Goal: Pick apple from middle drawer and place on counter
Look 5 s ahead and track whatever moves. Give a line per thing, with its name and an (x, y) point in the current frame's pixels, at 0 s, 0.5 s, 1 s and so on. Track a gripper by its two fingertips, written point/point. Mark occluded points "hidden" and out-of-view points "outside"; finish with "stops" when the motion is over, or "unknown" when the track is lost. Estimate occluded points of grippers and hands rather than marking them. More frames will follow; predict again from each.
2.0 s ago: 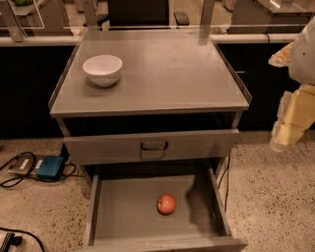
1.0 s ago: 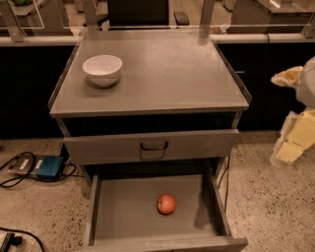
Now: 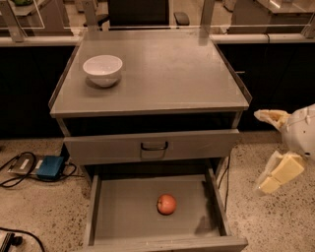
robot gripper with yellow fingers: (255, 114)/(258, 193) (238, 128)/(244, 205) (231, 137)/(233, 211) (221, 153)/(219, 221) (211, 170)/(204, 232) (203, 179)/(192, 236) (197, 176)/(182, 227) (195, 175)/(180, 225) (193, 176)/(178, 224) (191, 177)/(176, 223) (185, 180)/(171, 226)

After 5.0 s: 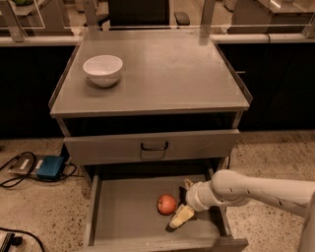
red apple: (166, 204) (166, 204) (166, 204) (166, 204) (166, 204) (167, 203) (167, 203) (170, 203) (178, 203) (188, 188) (198, 172)
robot gripper with yellow fingers: (185, 180)/(171, 226) (182, 181)/(168, 226) (178, 182)/(165, 226) (175, 185)/(163, 224) (172, 189)/(162, 220) (171, 192)/(163, 213) (170, 192)/(163, 214) (173, 191)/(166, 214) (181, 190)/(174, 215) (190, 173)/(184, 201) (199, 157)/(194, 187)

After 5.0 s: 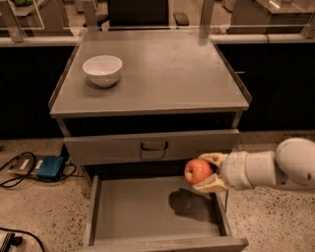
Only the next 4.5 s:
red apple: (198, 172) (204, 154) (203, 148) (202, 119) (198, 84) (185, 74) (177, 75) (178, 77) (178, 78) (183, 85)
robot gripper with yellow fingers: (199, 157)/(194, 187) (205, 138)/(200, 170) (203, 132)/(199, 164) (202, 103)/(199, 135) (200, 68)/(195, 100) (188, 58)/(182, 88) (180, 61)/(174, 88) (181, 63)/(174, 89) (182, 65)/(175, 91) (189, 57)/(178, 99)

